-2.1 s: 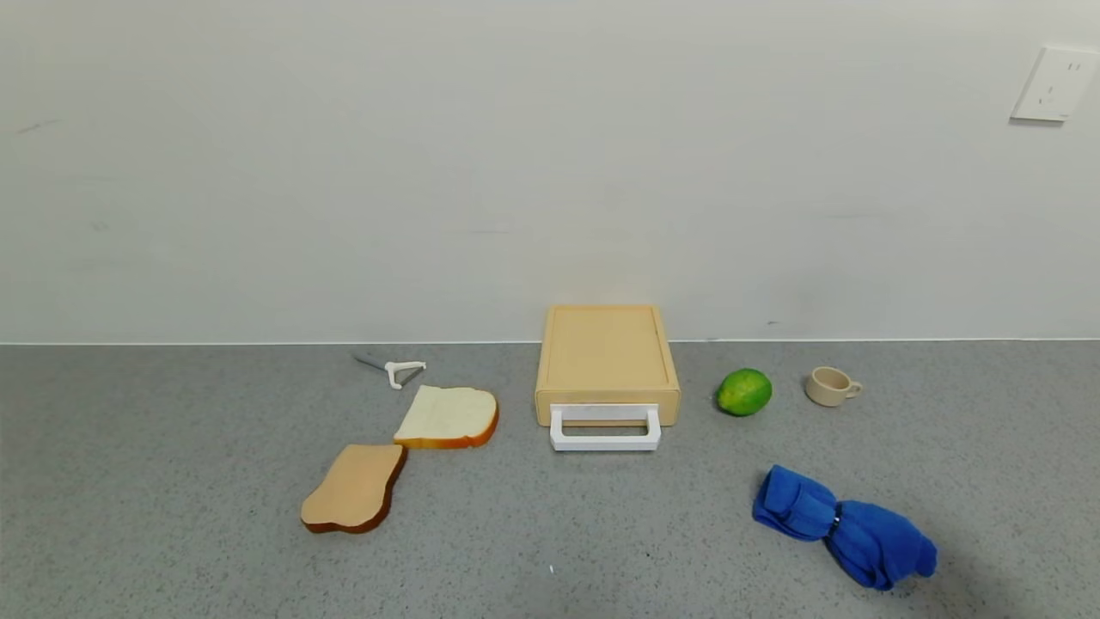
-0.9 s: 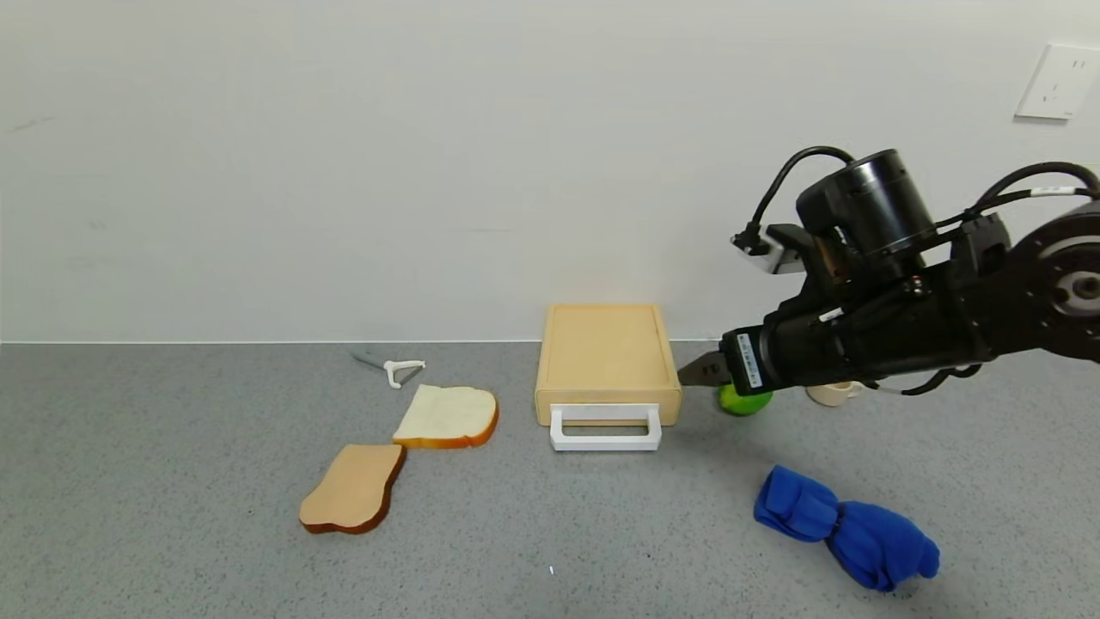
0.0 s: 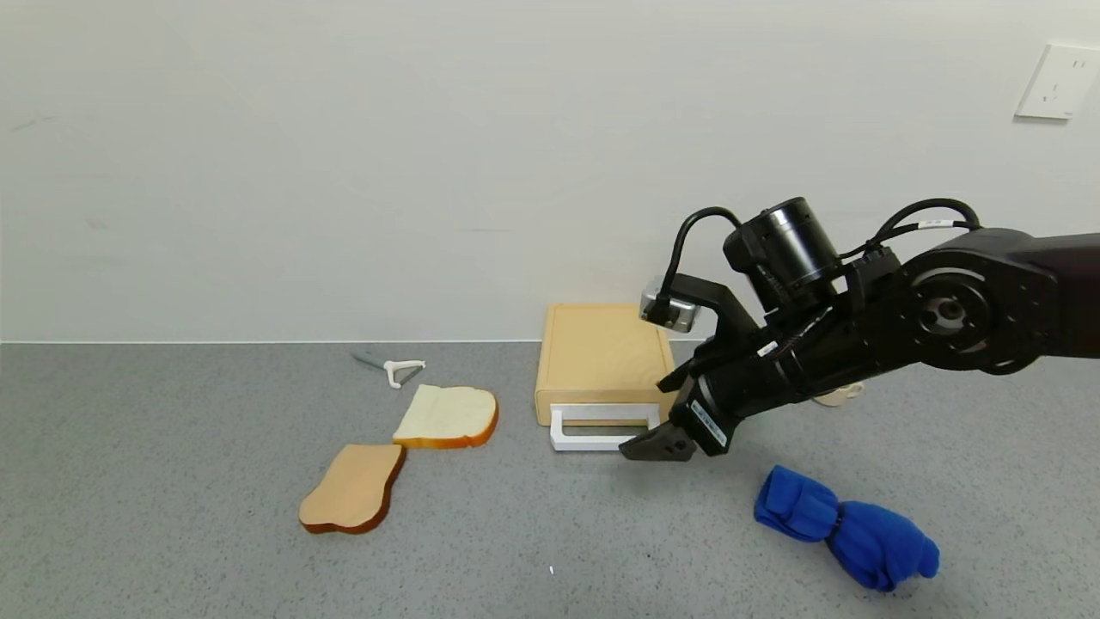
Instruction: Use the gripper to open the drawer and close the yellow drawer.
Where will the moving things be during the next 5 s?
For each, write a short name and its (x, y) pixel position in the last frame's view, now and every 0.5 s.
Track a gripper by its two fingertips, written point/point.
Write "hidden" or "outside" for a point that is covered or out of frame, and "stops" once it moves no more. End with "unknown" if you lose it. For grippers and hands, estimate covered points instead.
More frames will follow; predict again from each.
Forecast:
yellow drawer with white handle: (607, 378) (607, 378) (607, 378) (607, 378) (607, 378) (607, 378) (607, 378) (607, 379) (607, 385) (607, 396) (608, 414)
robot's right gripper: (626, 451)/(664, 389) (588, 457)/(624, 398) (560, 474)/(595, 416) (557, 481)/(592, 426) (560, 477)/(594, 424) (562, 477)/(595, 424) (561, 476)/(594, 424) (556, 483)/(591, 433) (556, 501)/(593, 450) (552, 519)/(590, 466) (557, 549)/(596, 491)

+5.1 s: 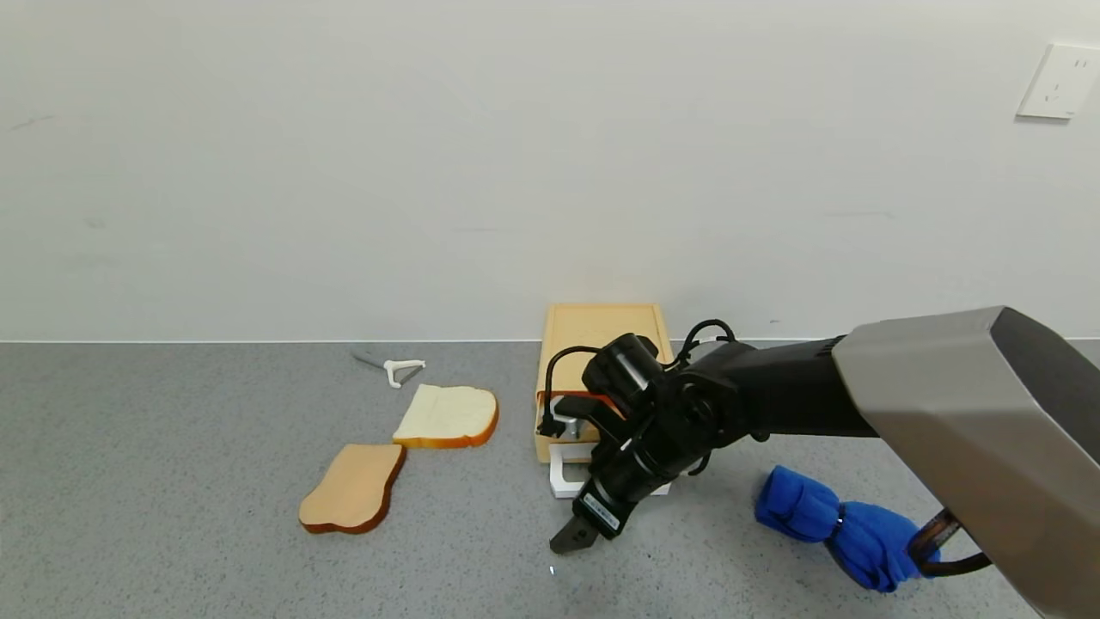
yellow drawer with white handle: (608, 416) (609, 433) (610, 450) (610, 463) stops
robot's right gripper: (558, 554)/(597, 495) (553, 587)/(597, 522) (542, 605)/(593, 540) (542, 613)/(594, 547) outside/(594, 552) (548, 603)/(600, 533) (558, 583)/(612, 509) (617, 562)/(671, 483) (699, 541)/(753, 467) (764, 545)/(820, 472) (781, 539)/(838, 470)

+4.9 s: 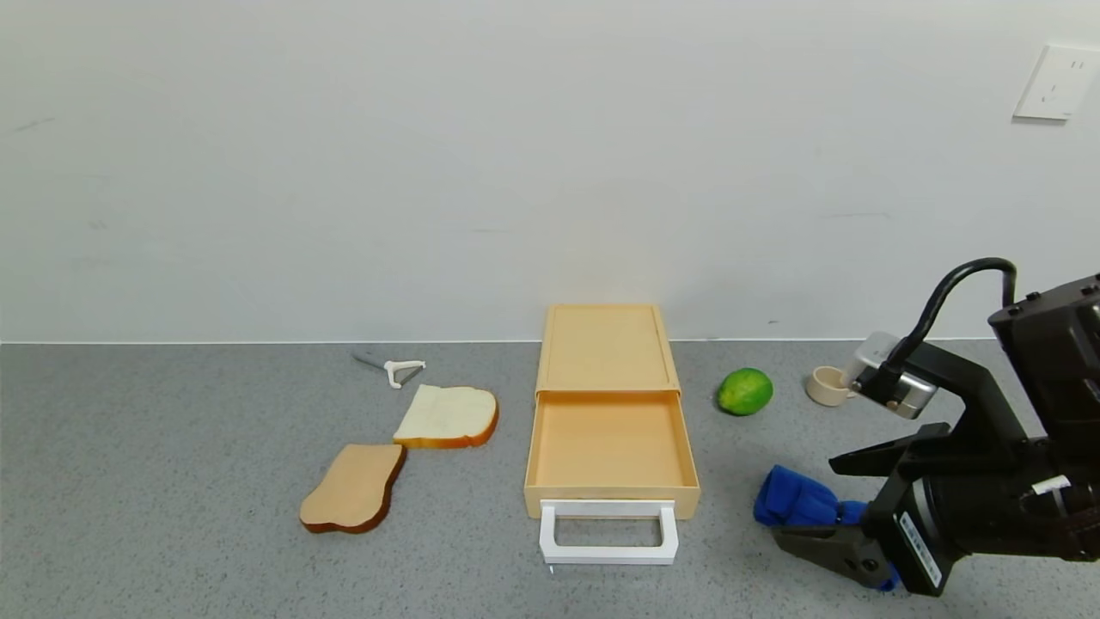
robot's right gripper: (779, 538)/(837, 469) (781, 544)/(838, 474) (772, 543)/(829, 473) (719, 530)/(787, 471) (647, 537)/(731, 492) (598, 548)/(690, 516) (577, 531)/(666, 514) (574, 527)/(662, 514) (570, 529)/(656, 518) (568, 518)/(652, 509) (565, 505)/(647, 497)

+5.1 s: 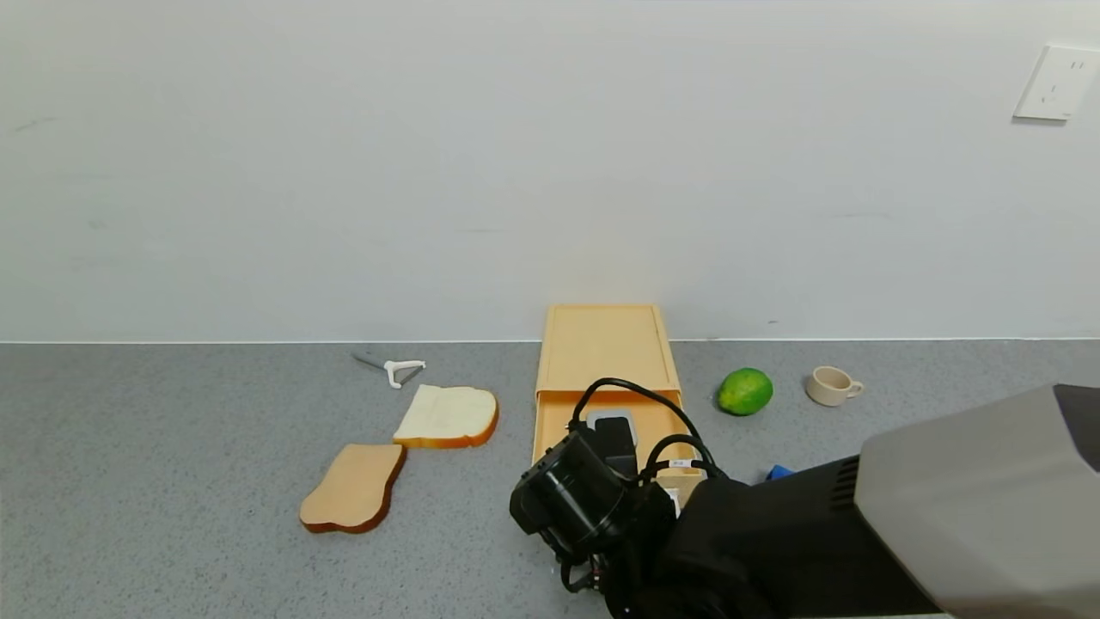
yellow drawer with white handle: (610, 456) (610, 449) (610, 442) (609, 426) (609, 410) (608, 397) (607, 388) (607, 383) stops
robot's right gripper: (563, 504)/(646, 495) (564, 498)/(646, 490) (557, 487)/(637, 480) (552, 472)/(630, 466) (551, 456)/(626, 450) (548, 444)/(620, 437) (544, 432)/(614, 425) (541, 423)/(610, 417) (541, 419)/(609, 412) stops

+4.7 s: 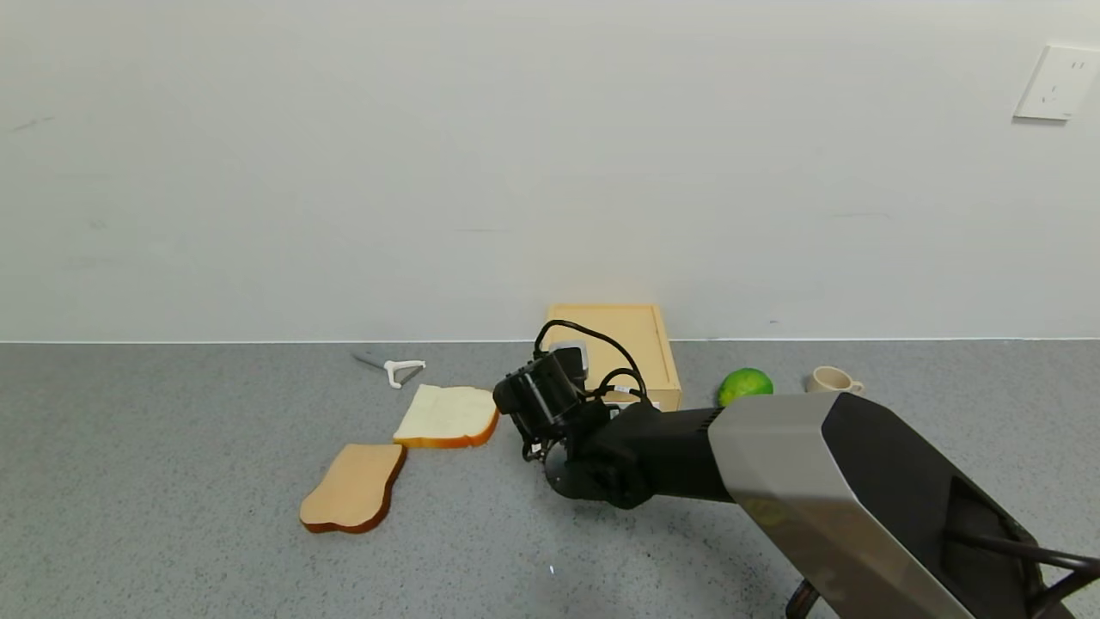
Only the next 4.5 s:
robot's right gripper: (545, 415)/(612, 408) (543, 412)/(611, 402) (522, 395)/(601, 375) (568, 393)/(656, 353) (718, 418)/(799, 366) (954, 461)/(1025, 404) outside outside outside outside

